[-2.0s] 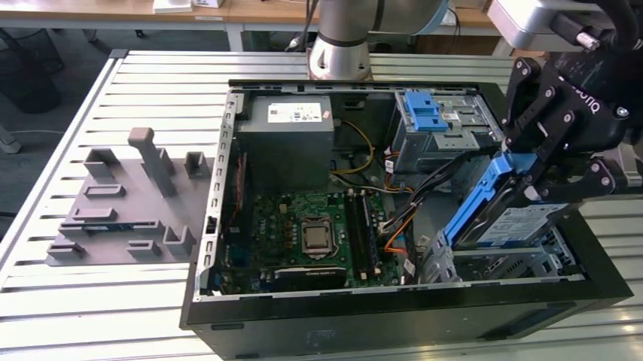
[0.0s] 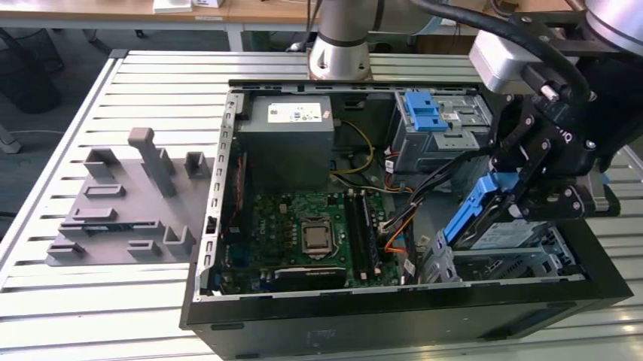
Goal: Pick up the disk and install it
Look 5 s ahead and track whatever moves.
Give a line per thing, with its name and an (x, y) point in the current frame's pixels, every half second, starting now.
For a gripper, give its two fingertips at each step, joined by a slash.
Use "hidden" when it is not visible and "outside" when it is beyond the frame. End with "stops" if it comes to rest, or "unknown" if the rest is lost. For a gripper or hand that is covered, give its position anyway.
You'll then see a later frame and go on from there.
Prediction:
hard disk in blue caddy: (508, 221) (505, 224) (503, 228) (499, 232) (499, 232) (498, 233) (498, 233) (490, 242) (483, 252) (476, 260) (476, 260)
gripper: (490, 194)/(501, 217) (487, 199)/(497, 222) (484, 203)/(494, 226) (481, 207)/(490, 230) (480, 209)/(490, 231) (480, 209)/(489, 231) (480, 209)/(489, 231) (479, 205)/(491, 234) (478, 210)/(488, 235) (478, 221)/(482, 230) (480, 225)/(480, 226)

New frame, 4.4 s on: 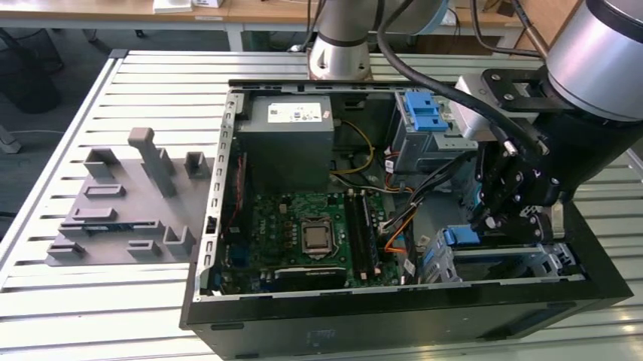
gripper: (478, 219)/(483, 231) (480, 225)/(480, 226) (479, 224)/(480, 225) (482, 224)/(482, 225) (483, 224)/(483, 225) (484, 224)/(484, 225) (484, 224)/(484, 225) (484, 224)/(484, 225) (486, 224)/(486, 225) (493, 224)/(493, 224) (496, 224)/(496, 224)

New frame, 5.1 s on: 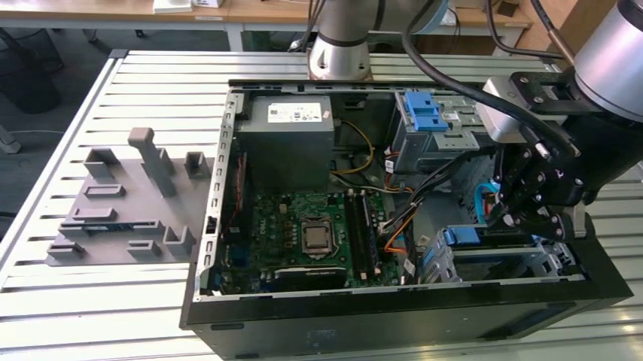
gripper: (497, 224)/(497, 224) (501, 224)/(501, 224) (503, 224)/(503, 224) (503, 223)/(504, 223) (504, 223)/(504, 223) (504, 223)/(504, 223) (507, 222)/(507, 223) (511, 222)/(512, 222) (515, 218)/(516, 219) (519, 218)/(519, 218) (526, 217)/(526, 218)

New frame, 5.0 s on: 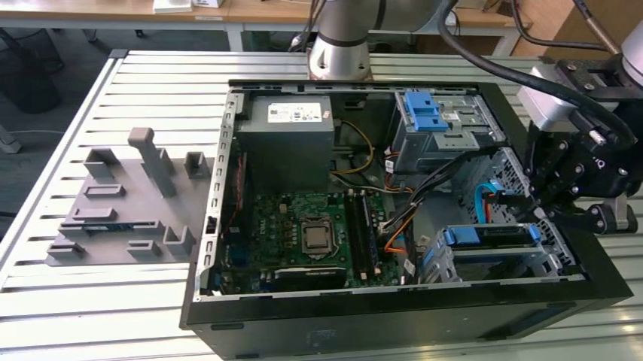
gripper: (526, 217)/(526, 218) (534, 215)/(534, 215) (531, 209)/(531, 209) (529, 204)/(529, 204) (527, 198)/(527, 199) (523, 191)/(523, 191) (522, 189)/(522, 189) (524, 194)/(526, 196) (520, 188)/(526, 197) (518, 189)/(527, 203) (517, 193)/(526, 207)

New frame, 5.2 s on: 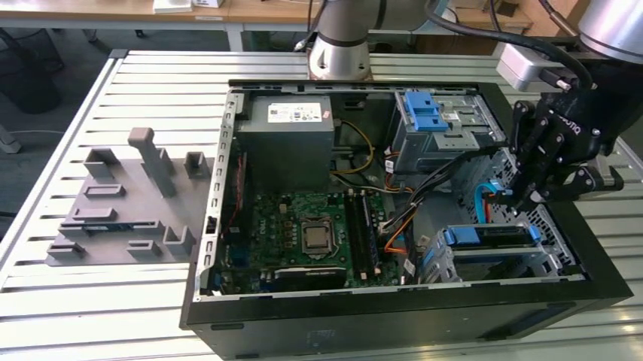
gripper: (516, 194)/(526, 208) (518, 199)/(523, 205) (518, 198)/(521, 203) (513, 192)/(516, 197) (515, 198)/(518, 203) (515, 207)/(518, 212) (513, 209)/(516, 214) (514, 213)/(517, 218) (514, 213)/(516, 218) (512, 215)/(515, 220) (512, 218)/(515, 223)

